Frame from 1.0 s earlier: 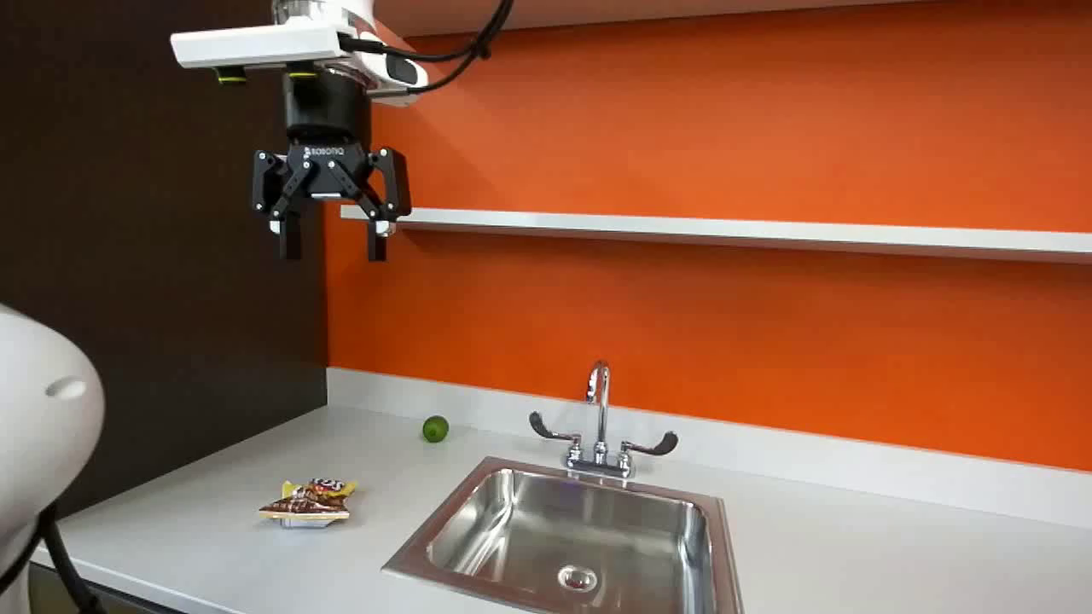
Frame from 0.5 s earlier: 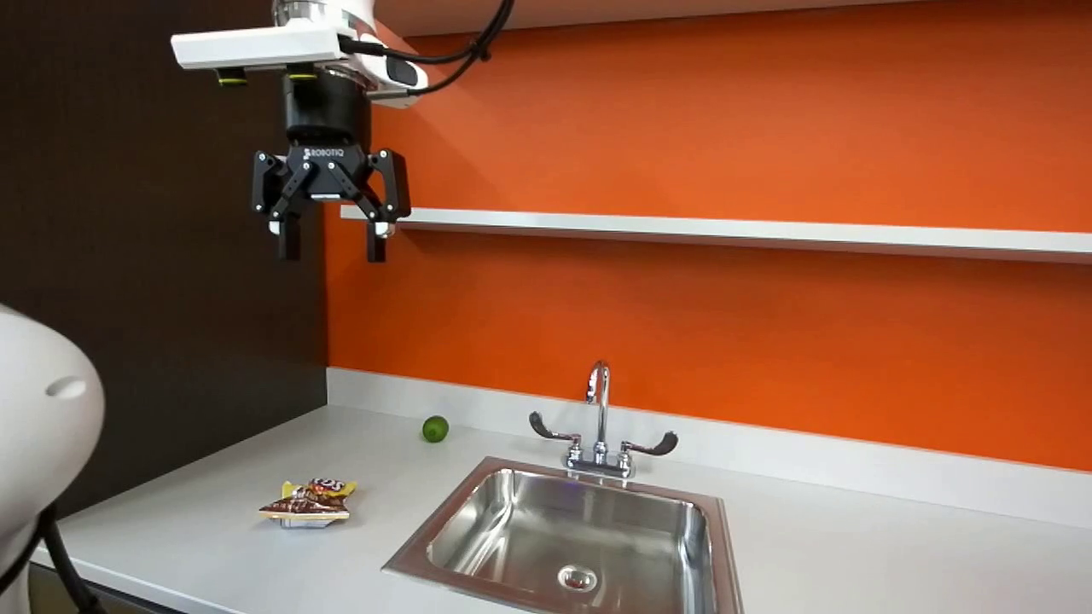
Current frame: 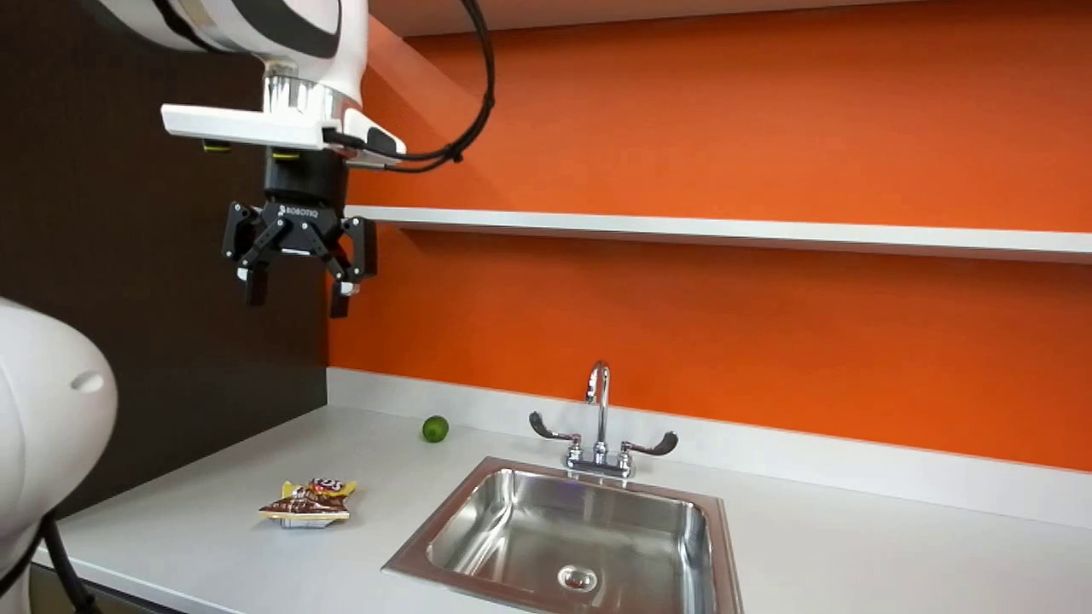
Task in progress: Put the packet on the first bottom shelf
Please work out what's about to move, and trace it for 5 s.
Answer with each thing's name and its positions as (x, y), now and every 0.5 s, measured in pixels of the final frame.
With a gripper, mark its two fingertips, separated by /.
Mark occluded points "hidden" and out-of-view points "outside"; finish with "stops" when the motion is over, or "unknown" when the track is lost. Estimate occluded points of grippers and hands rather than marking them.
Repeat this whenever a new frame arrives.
gripper: (342, 316)/(263, 306) (315, 365)/(236, 358) (319, 408)/(246, 408) (333, 439)/(266, 440) (332, 452)/(268, 454) (332, 464)/(270, 468) (340, 473)/(282, 476) (349, 482)/(292, 484) (349, 489)/(293, 491) (342, 494)/(300, 496) (325, 500)/(316, 500)

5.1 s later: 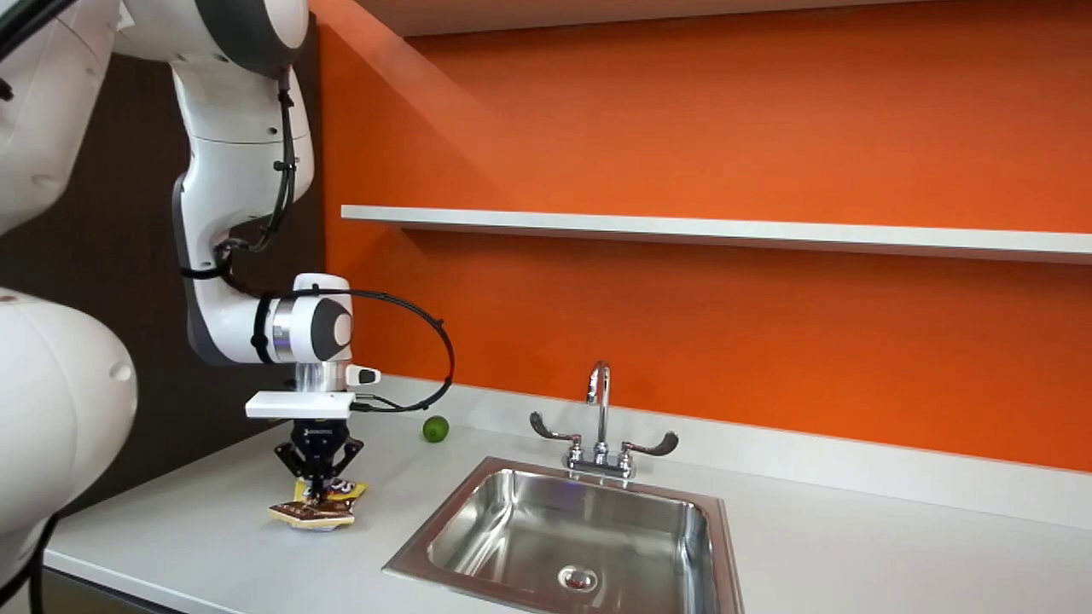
brown and yellow candy packet: (319, 503) (324, 502) (329, 459) (316, 397) (312, 290) (344, 237) (376, 185) (413, 171) (430, 182) (433, 195) (433, 196)
gripper: (322, 500)/(319, 500) (326, 497)/(325, 497) (334, 456)/(333, 456) (318, 399)/(317, 399) (312, 285)/(311, 285) (319, 183)/(319, 183) (365, 154)/(364, 154) (409, 166)/(409, 166) (427, 178)/(427, 179) (431, 186)/(423, 186) (433, 169)/(406, 171)

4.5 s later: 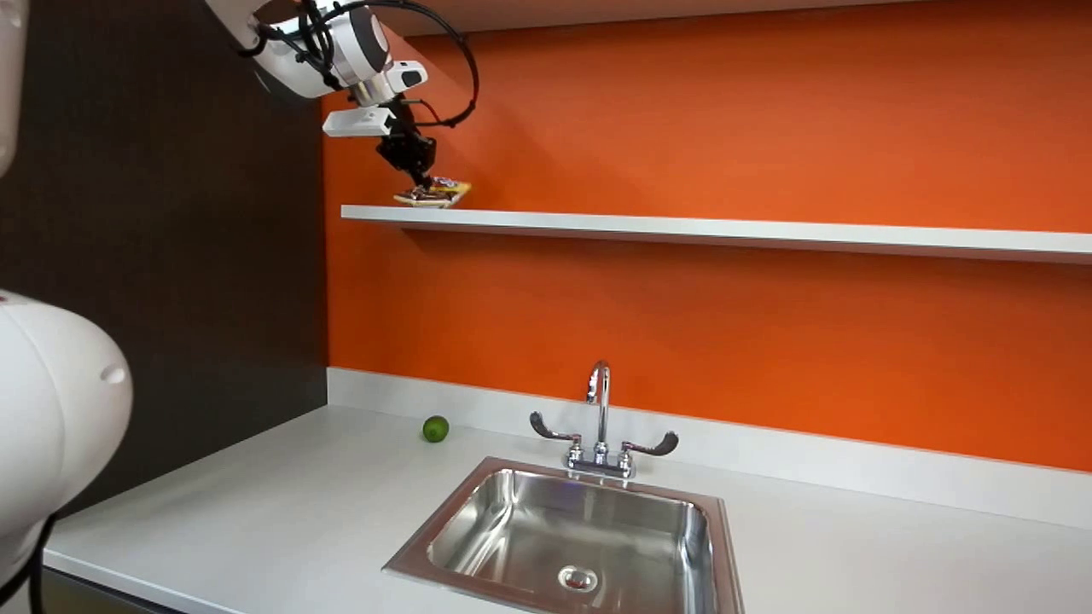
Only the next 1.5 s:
gripper: (430, 186)/(424, 186) (433, 171)/(408, 173) (423, 138)/(388, 145) (388, 153)/(342, 159)

